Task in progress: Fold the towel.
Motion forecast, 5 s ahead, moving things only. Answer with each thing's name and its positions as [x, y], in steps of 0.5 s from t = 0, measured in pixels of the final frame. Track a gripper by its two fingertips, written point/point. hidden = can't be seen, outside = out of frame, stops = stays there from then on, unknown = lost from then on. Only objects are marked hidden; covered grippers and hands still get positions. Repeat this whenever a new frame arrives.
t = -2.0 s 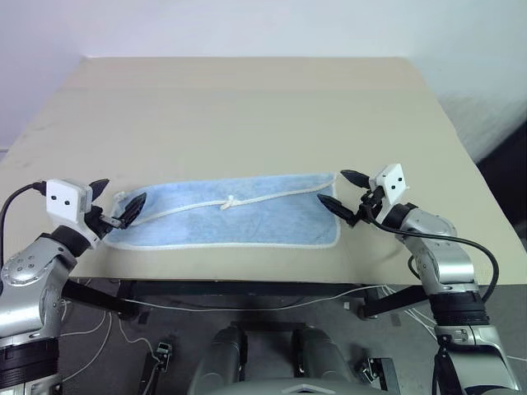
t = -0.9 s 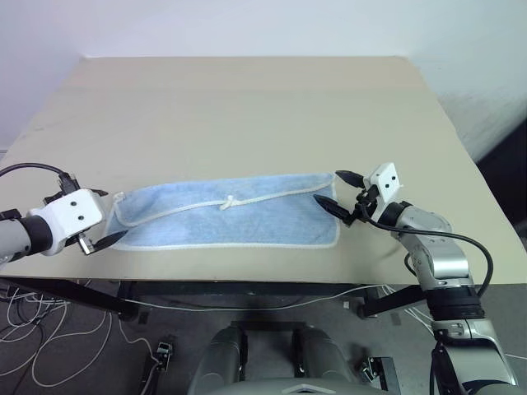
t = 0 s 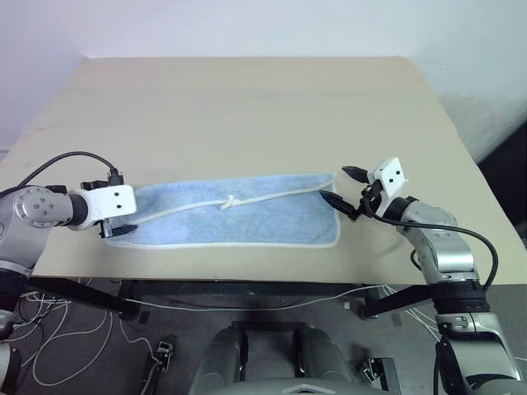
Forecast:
light blue towel: [226, 212] [226, 212] [226, 212] [226, 212] [226, 211] [230, 194] [241, 151] [252, 107] [254, 119] [251, 173] [249, 205]
left gripper: [132, 195]/[137, 226] [137, 203]/[138, 211] [136, 202]/[137, 207] [135, 200]/[136, 203] [136, 203]/[137, 206] [133, 186]/[134, 190] [129, 139]/[130, 143] [125, 93]/[126, 96] [123, 119]/[124, 122] [126, 174]/[127, 178] [132, 197]/[134, 200]
right gripper: [341, 168]/[319, 191] [342, 168]/[319, 191] [342, 163]/[319, 187] [330, 163]/[317, 196] [324, 163]/[319, 191] [334, 149]/[334, 166] [362, 107]/[362, 120] [390, 65]/[390, 73] [399, 92]/[399, 99] [388, 159]/[387, 166] [373, 189]/[372, 195]

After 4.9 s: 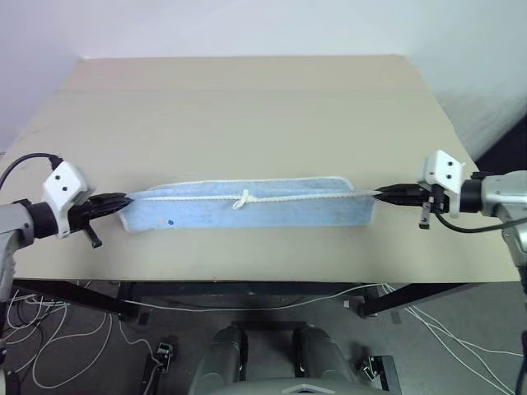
light blue towel: [249, 205] [249, 203] [249, 202] [249, 203] [247, 202] [246, 202] [246, 202] [246, 202] [246, 202] [248, 201] [271, 201]
left gripper: [131, 197]/[133, 200] [138, 199]/[140, 202] [146, 201]/[147, 204] [141, 206]/[145, 212] [137, 198]/[145, 207] [126, 165]/[153, 187] [112, 159]/[144, 174] [161, 178]/[184, 200] [191, 189]/[211, 213] [204, 191]/[224, 214] [212, 191]/[232, 215]
right gripper: [375, 190]/[373, 196] [368, 186]/[366, 191] [361, 181]/[360, 186] [367, 182]/[364, 189] [362, 175]/[359, 186] [372, 161]/[359, 193] [376, 176]/[357, 196] [347, 202]/[347, 212] [339, 193]/[348, 214] [349, 196]/[353, 208] [376, 188]/[378, 193]

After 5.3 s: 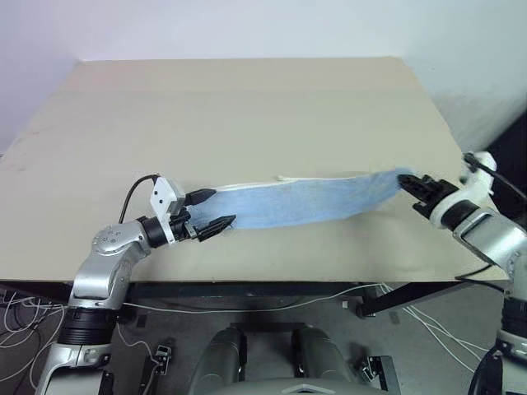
light blue towel: [293, 202] [273, 202] [270, 203] [270, 203] [270, 203] [271, 203] [274, 204] [270, 204] [253, 200] [236, 197] [246, 198]
left gripper: [217, 191]/[236, 216] [220, 195]/[240, 219] [219, 197]/[239, 220] [205, 199]/[225, 210] [202, 210]/[215, 213] [210, 220]/[211, 225] [210, 212]/[209, 219] [202, 210]/[202, 216] [191, 189]/[191, 194] [198, 171]/[200, 175] [264, 205]/[269, 210]
right gripper: [398, 176]/[399, 181] [317, 199]/[317, 202] [301, 204]/[292, 214] [300, 190]/[293, 198] [299, 173]/[298, 176] [305, 154]/[304, 157] [309, 150]/[307, 153] [308, 151]/[307, 154] [311, 152]/[310, 155] [316, 153]/[315, 157] [324, 155]/[322, 158]

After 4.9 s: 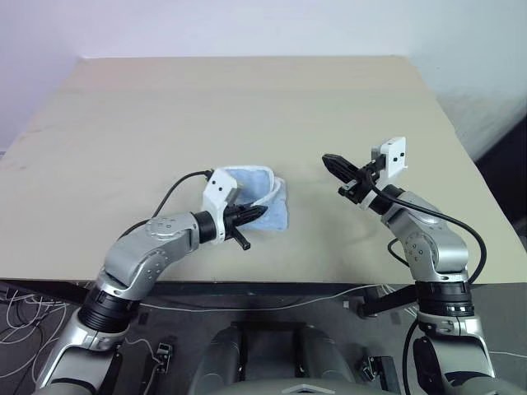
light blue towel: [246, 198] [246, 199] [247, 200] [248, 204] [247, 202] [245, 202] [257, 191] [273, 178] [312, 168] [390, 175] [391, 184]
left gripper: [266, 207]/[268, 209] [254, 197]/[277, 212] [235, 180]/[248, 186] [237, 200]/[247, 208] [182, 186]/[193, 191] [184, 196]/[194, 202] [188, 197]/[198, 202] [192, 198]/[202, 203] [201, 197]/[211, 202] [221, 195]/[231, 201] [228, 197]/[237, 204]
right gripper: [324, 155]/[322, 158] [324, 157]/[322, 160] [272, 173]/[271, 176] [265, 207]/[263, 210] [305, 195]/[290, 201] [277, 197]/[283, 204] [282, 189]/[286, 194] [293, 178]/[297, 182] [327, 171]/[329, 175] [400, 184]/[404, 193] [418, 187]/[422, 209]

